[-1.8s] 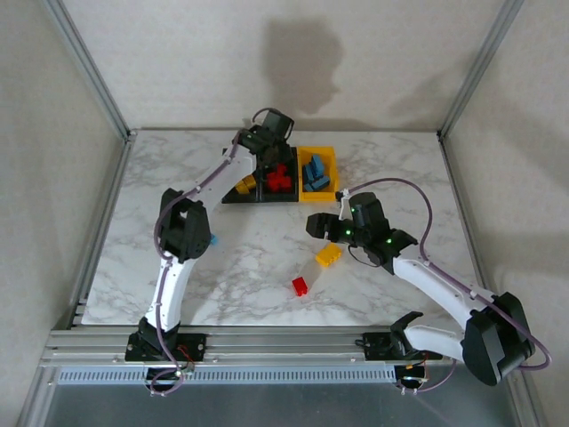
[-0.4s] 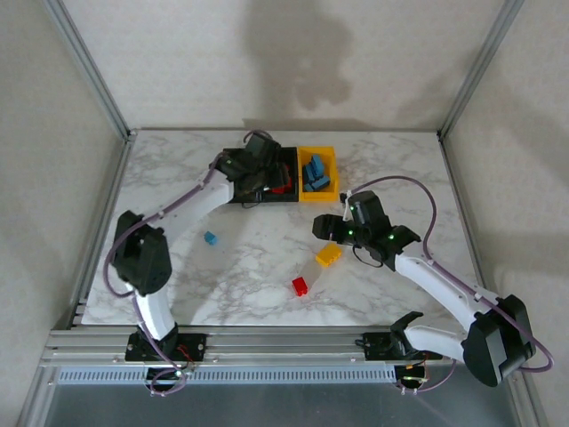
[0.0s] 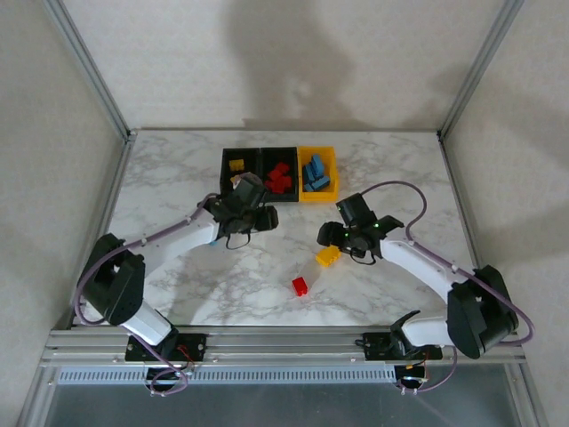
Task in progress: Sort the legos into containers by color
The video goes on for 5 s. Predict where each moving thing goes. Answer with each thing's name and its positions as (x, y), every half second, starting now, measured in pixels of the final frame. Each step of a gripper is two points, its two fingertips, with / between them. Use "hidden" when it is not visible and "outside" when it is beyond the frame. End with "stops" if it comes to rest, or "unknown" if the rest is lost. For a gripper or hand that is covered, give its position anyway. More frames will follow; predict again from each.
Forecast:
yellow lego brick: (333, 252) (333, 252) (333, 252) (327, 240) (292, 208) (250, 172) (239, 175) (235, 184) (232, 189) stops
robot's left gripper: (255, 221)/(273, 219) (248, 237)/(265, 233) (247, 238)/(265, 234) (243, 238)/(260, 233) (209, 228)/(226, 217) (201, 230)/(217, 217) (199, 230)/(215, 217) (200, 233)/(216, 220) (219, 240)/(236, 230) (233, 244)/(251, 237) (232, 246)/(250, 239)
robot's right gripper: (324, 239)/(345, 246) (323, 240)/(343, 249) (323, 243)/(341, 251) (325, 240)/(336, 245) (282, 188)/(293, 191) (243, 160)/(253, 163) (236, 162)/(248, 167) (236, 158)/(250, 163) (276, 184)/(292, 187) (311, 239)/(335, 244) (315, 258)/(333, 262)

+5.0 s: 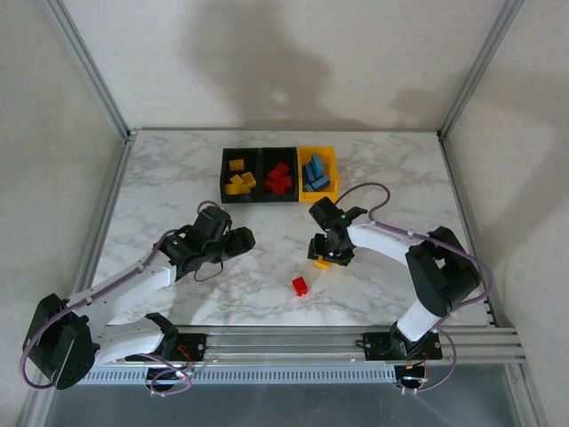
yellow lego brick: (323, 262) (311, 243) (271, 183) (243, 163) (234, 164) (234, 169) (234, 174) (234, 177) hidden hidden hidden
robot's left gripper: (232, 246)/(250, 239) (229, 245)/(246, 236) (209, 235)/(224, 222) (203, 235)/(218, 222) (200, 237)/(216, 223) (199, 238)/(215, 224) (197, 242)/(214, 226) (197, 247)/(215, 232) (204, 240)/(214, 234) (217, 226)/(222, 223) (283, 189)/(288, 186)
robot's right gripper: (315, 258)/(333, 262) (309, 240)/(320, 243) (266, 176)/(277, 178) (238, 158)/(248, 160) (232, 163)/(241, 165) (230, 164)/(243, 167) (237, 152)/(252, 154) (283, 215)/(298, 214) (298, 228)/(313, 228) (308, 233)/(323, 234) (333, 226)/(347, 232)

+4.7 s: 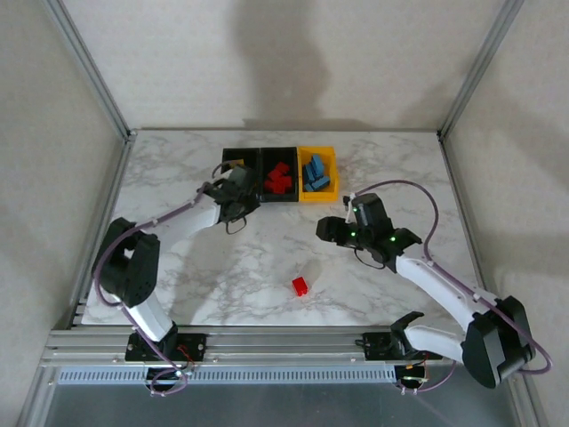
robot's left gripper: (243, 206)/(247, 204) (303, 179)/(308, 177) (316, 172)/(321, 171) (311, 173)/(323, 169) (304, 170)/(320, 166) (256, 238)/(273, 235) (237, 267)/(255, 262) (234, 262)/(251, 256) (224, 236)/(239, 226) (224, 231)/(238, 219) (225, 231)/(239, 220)
robot's right gripper: (319, 228)/(333, 232) (337, 226)/(351, 232) (343, 228)/(357, 235) (342, 229)/(357, 235) (335, 222)/(351, 227) (303, 254)/(321, 251) (288, 284)/(307, 276) (293, 278)/(301, 275) (274, 195)/(283, 195) (275, 159)/(284, 160) (274, 159)/(284, 159)

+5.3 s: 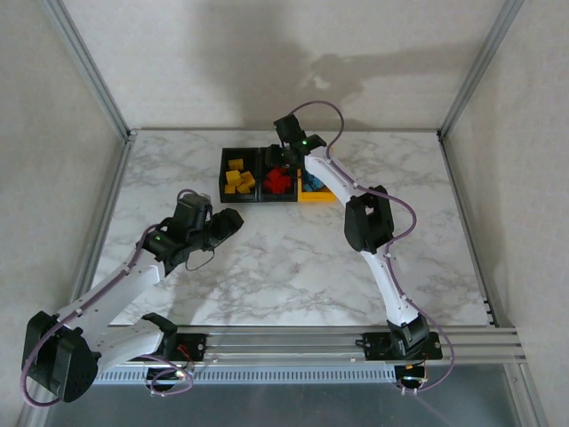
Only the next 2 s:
robot's left gripper: (225, 231)/(239, 220) (218, 211)/(236, 198) (190, 187)/(220, 174) (137, 223)/(165, 205) (146, 217)/(176, 203)
robot's right gripper: (272, 159)/(286, 160) (280, 153)/(301, 153) (326, 180)/(358, 181) (393, 194)/(424, 206) (393, 206)/(424, 216)

